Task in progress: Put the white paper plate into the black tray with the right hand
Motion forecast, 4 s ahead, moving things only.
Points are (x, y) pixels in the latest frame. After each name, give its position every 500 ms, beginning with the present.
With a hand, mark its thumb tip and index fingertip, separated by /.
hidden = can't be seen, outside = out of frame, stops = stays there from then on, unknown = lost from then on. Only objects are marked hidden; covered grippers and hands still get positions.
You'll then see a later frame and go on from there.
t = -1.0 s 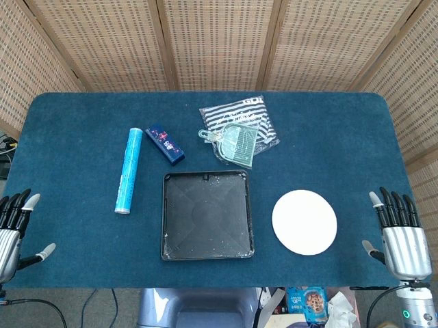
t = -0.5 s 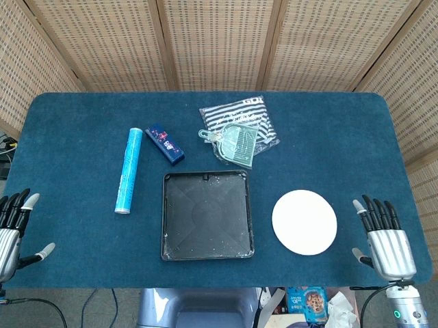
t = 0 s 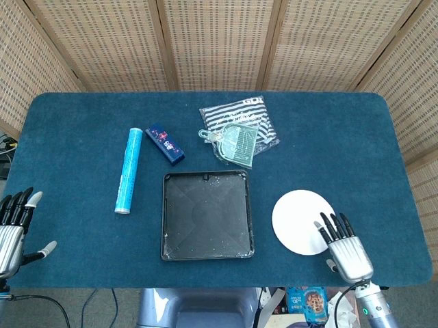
white paper plate: (305, 222) (304, 221) (305, 214) (306, 202) (308, 190) (279, 169) (230, 193) (206, 214) (207, 216)
left robot hand: (55, 242)/(41, 193) (54, 241)/(39, 191) (55, 240)/(40, 191) (55, 240)/(41, 191) (56, 239)/(42, 190) (54, 236)/(40, 187) (54, 232)/(39, 183) stops
right robot hand: (328, 261)/(315, 222) (308, 255)/(298, 224) (305, 244)/(300, 221) (308, 227)/(305, 210) (315, 213)/(313, 198) (293, 197)/(287, 182) (245, 213)/(236, 204) (217, 225)/(206, 219) (228, 216)/(211, 205)

